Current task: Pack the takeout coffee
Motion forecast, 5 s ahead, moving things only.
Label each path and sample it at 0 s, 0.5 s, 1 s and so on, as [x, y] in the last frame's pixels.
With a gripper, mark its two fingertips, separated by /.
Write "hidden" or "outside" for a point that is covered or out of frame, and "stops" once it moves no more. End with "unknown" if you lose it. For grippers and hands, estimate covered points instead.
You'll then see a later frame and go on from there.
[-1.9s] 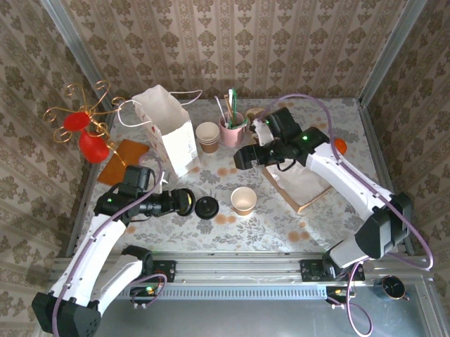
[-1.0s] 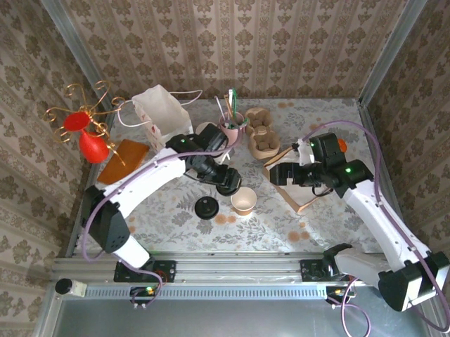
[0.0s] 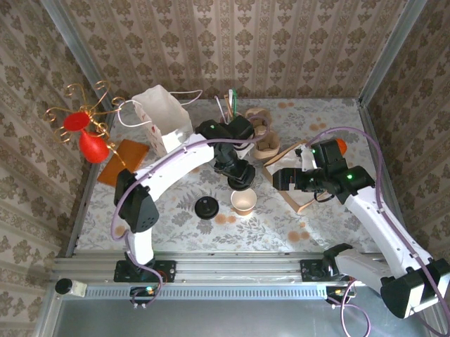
black coffee lid: [240, 179] [239, 187] [240, 193] [242, 196] [242, 197] [244, 198] stops
robot's left gripper: [231, 175]/[247, 182] [231, 183]/[247, 191] [232, 187]/[247, 196] [233, 190]/[248, 199] [234, 190]/[249, 200] [236, 191]/[251, 201] stops
robot's right gripper: [276, 180]/[299, 180] [276, 180]/[299, 180] [276, 180]/[299, 180] [276, 180]/[299, 180] [276, 182]/[299, 182] [276, 185]/[299, 185] [276, 188]/[299, 189] stops

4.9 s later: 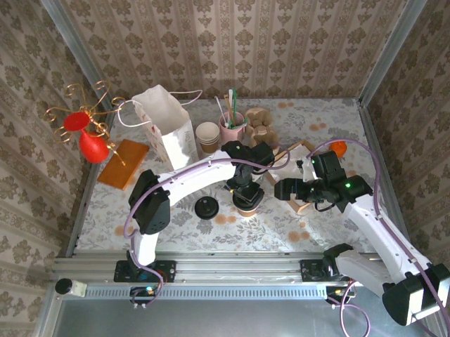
black coffee lid: [246, 199] [250, 200] [250, 200] [250, 200] [251, 201] stops
robot's left gripper: [238, 193]/[253, 203] [242, 194]/[257, 203] [242, 194]/[257, 203] [242, 194]/[257, 203] [244, 195]/[259, 203] [244, 198]/[259, 206] [245, 199]/[260, 208] [246, 199]/[260, 209] [247, 199]/[261, 208] [248, 198]/[262, 208] [244, 196]/[264, 209]
robot's right gripper: [278, 191]/[300, 192] [278, 194]/[300, 195] [274, 198]/[294, 203] [276, 202]/[281, 204] [268, 203]/[271, 205] [265, 203]/[267, 204] [269, 205]/[272, 207] [273, 202]/[277, 204] [278, 197]/[284, 199] [281, 195]/[286, 197] [281, 194]/[287, 196]

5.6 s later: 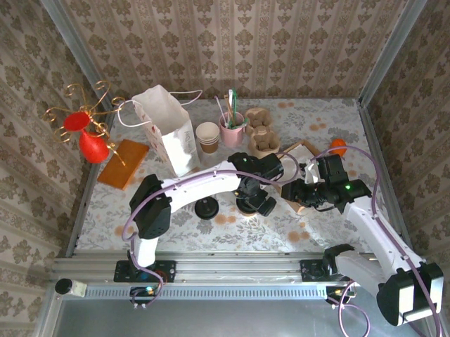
robot's left gripper: [243, 193]/[264, 209] [242, 192]/[263, 208] [236, 190]/[258, 202] [225, 197]/[243, 197] [229, 197]/[242, 197] [230, 198]/[243, 197] [229, 194]/[243, 193] [229, 200]/[239, 198] [232, 199]/[241, 198] [225, 191]/[241, 189] [196, 196]/[216, 194]
robot's right gripper: [282, 193]/[288, 196] [278, 192]/[286, 195] [265, 193]/[274, 198] [260, 201]/[272, 204] [259, 200]/[268, 202] [259, 199]/[268, 201] [255, 195]/[267, 198] [256, 198]/[264, 200] [257, 198]/[263, 200] [253, 185]/[270, 185] [238, 203]/[261, 193]

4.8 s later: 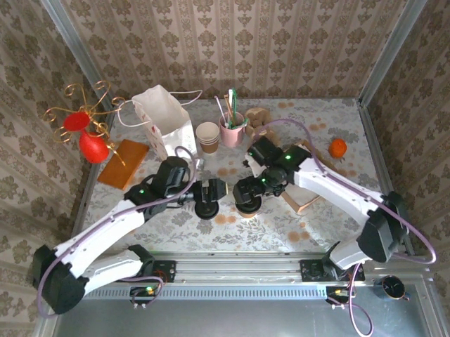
black coffee lid: [248, 201] [249, 202] [251, 202] [256, 202] [265, 202] [292, 204] [319, 205] [326, 204] stops
brown paper cup: [248, 204] [248, 204] [250, 204] [255, 204] [264, 205] [291, 206] [317, 208] [324, 206] stops
robot's left gripper: [207, 190]/[226, 189] [190, 201]/[210, 199] [190, 203]/[209, 200] [189, 204]/[209, 202] [191, 204]/[210, 201] [198, 197]/[217, 194] [199, 189]/[217, 186] [194, 187]/[211, 183] [187, 184]/[205, 179] [181, 191]/[197, 185] [177, 198]/[195, 190]
robot's right gripper: [241, 197]/[264, 190] [237, 203]/[260, 192] [240, 203]/[260, 192] [240, 202]/[260, 192] [258, 204]/[276, 197] [293, 210]/[314, 208] [314, 200]/[335, 203] [316, 196]/[342, 202] [316, 182]/[344, 190] [284, 181]/[306, 187] [258, 172]/[281, 174]

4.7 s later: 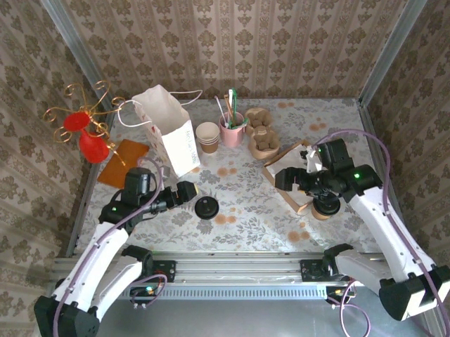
white paper bag: [167, 131] [167, 131] [167, 131] [167, 131] [167, 131] [168, 132] [174, 138] [189, 147] [199, 153] [201, 156] [206, 160]
black coffee lid: [207, 208] [207, 208] [207, 208] [207, 208] [207, 208] [207, 208] [207, 208] [207, 209] [205, 210] [202, 212] [206, 218]
robot's left gripper: [180, 198]/[196, 190] [173, 180]/[195, 177] [169, 126]/[195, 135] [166, 120]/[186, 129] [174, 125]/[188, 132] [183, 133]/[189, 136] [192, 136]/[192, 136] [211, 149]/[211, 149] [227, 164]/[227, 164] [228, 174]/[228, 174] [228, 176]/[228, 176]
robot's right gripper: [277, 183]/[299, 187] [252, 172]/[275, 173] [253, 182]/[276, 182] [254, 187]/[277, 186] [257, 190]/[279, 190] [259, 189]/[281, 189] [263, 187]/[286, 186] [271, 192]/[293, 192] [274, 195]/[297, 195] stops

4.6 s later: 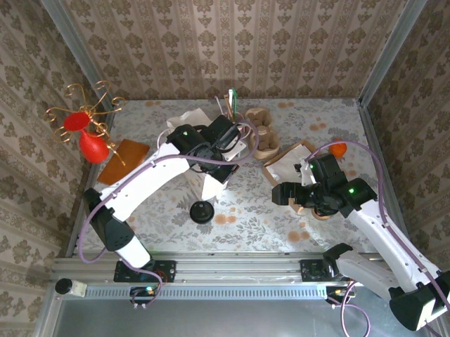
white paper bag: [202, 157] [207, 161] [212, 165] [216, 168] [217, 168] [217, 168] [217, 168] [217, 168] [217, 173] [218, 177] [219, 179]
black coffee lid: [202, 212] [206, 220] [211, 228] [213, 231] stops
robot's left gripper: [228, 174]/[228, 174] [227, 176]/[227, 176] [230, 180]/[230, 180] [228, 174]/[241, 181] [198, 157]/[224, 170] [151, 142]/[175, 138] [180, 115]/[197, 111] [198, 122]/[211, 118] [197, 136]/[210, 132] [198, 148]/[210, 143] [191, 150]/[206, 144]
robot's right gripper: [275, 195]/[297, 197] [275, 195]/[297, 197] [274, 195]/[297, 197] [273, 195]/[295, 197] [269, 196]/[291, 198] [261, 198]/[281, 198] [258, 198]/[277, 198] [253, 196]/[272, 196] [247, 190]/[267, 190] [247, 185]/[268, 186] [262, 179]/[284, 181]

